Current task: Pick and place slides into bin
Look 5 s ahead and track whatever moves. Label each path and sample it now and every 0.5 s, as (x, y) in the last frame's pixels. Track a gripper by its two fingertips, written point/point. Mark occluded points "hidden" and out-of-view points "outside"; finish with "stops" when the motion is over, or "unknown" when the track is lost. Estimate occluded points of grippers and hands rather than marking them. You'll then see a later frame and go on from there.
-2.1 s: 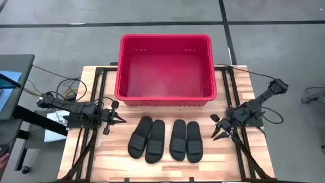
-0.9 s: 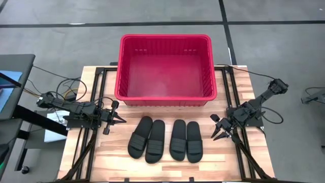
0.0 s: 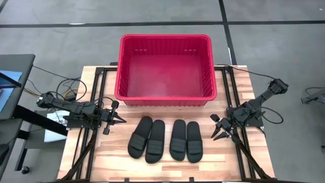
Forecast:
robot's left gripper: (127, 122)/(127, 122) (127, 122)/(127, 122) (127, 122)/(127, 122) (127, 122)/(127, 122) (124, 122)/(124, 122) (122, 131)/(122, 132) (133, 143)/(132, 146) (133, 149)/(132, 155) (134, 154)/(133, 159) (133, 150)/(132, 155) (133, 150)/(132, 155)

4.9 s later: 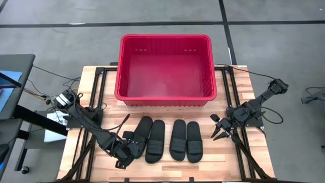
black slide sandal: (140, 137) (140, 137) (139, 137) (136, 138) (134, 145) (133, 153) (131, 159) (127, 153) (132, 144) (140, 127) (143, 95)
robot's left gripper: (133, 150)/(132, 155) (134, 153)/(132, 158) (136, 151)/(135, 154) (136, 154)/(135, 154) (134, 161)/(134, 161) (131, 172)/(131, 172) (129, 177)/(129, 177) (122, 173)/(122, 173) (125, 164)/(125, 164) (135, 149)/(135, 149) (143, 121)/(143, 121)

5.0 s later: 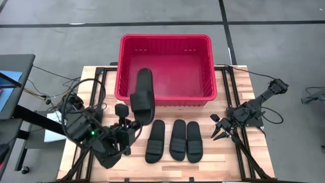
black slide sandal: (143, 97) (136, 73) (135, 62) (137, 63) (138, 65) (138, 68) (137, 69) (137, 69) (137, 69) (138, 76) (138, 76)
robot's left gripper: (143, 123)/(143, 123) (139, 94)/(139, 94) (132, 78)/(132, 78) (133, 75)/(133, 75) (137, 78)/(137, 78) (138, 79)/(138, 79) (137, 79)/(137, 79) stops

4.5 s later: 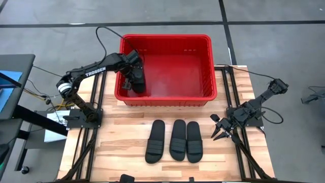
robot's left gripper: (136, 78)/(136, 80) (136, 77)/(135, 81) (134, 72)/(134, 75) (141, 67)/(140, 71) (144, 90)/(141, 94) (145, 110)/(142, 114) (148, 120)/(146, 124) (151, 141)/(150, 146) (150, 161)/(149, 166) (153, 164)/(152, 168) (153, 166)/(151, 170)

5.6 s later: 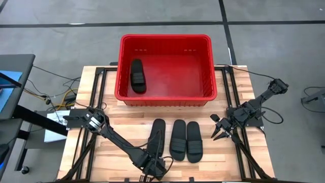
black slide sandal: (156, 141) (156, 141) (156, 141) (156, 141) (156, 140) (156, 140) (156, 141) (155, 144) (150, 150) (147, 146) (157, 134)
robot's left gripper: (153, 165)/(152, 169) (152, 163)/(151, 167) (153, 158)/(152, 163) (153, 159)/(152, 164) (153, 160)/(152, 164) (152, 158)/(151, 162) (152, 159)/(152, 159) (149, 165)/(149, 165) (140, 169)/(140, 169) (139, 165)/(139, 165) (148, 156)/(148, 156)

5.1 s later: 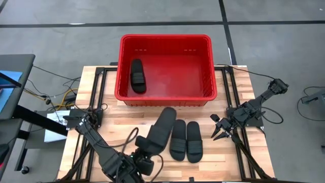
black slide sandal: (159, 132) (165, 102) (166, 79) (161, 67) (157, 62) (154, 69) (153, 72) (152, 73) (152, 74) stops
robot's left gripper: (150, 153)/(150, 153) (160, 123)/(160, 123) (158, 98)/(158, 98) (154, 72)/(154, 72) (156, 73)/(156, 73) (153, 79)/(153, 79) (152, 81)/(152, 81) (152, 82)/(152, 82) (152, 85)/(152, 85) stops

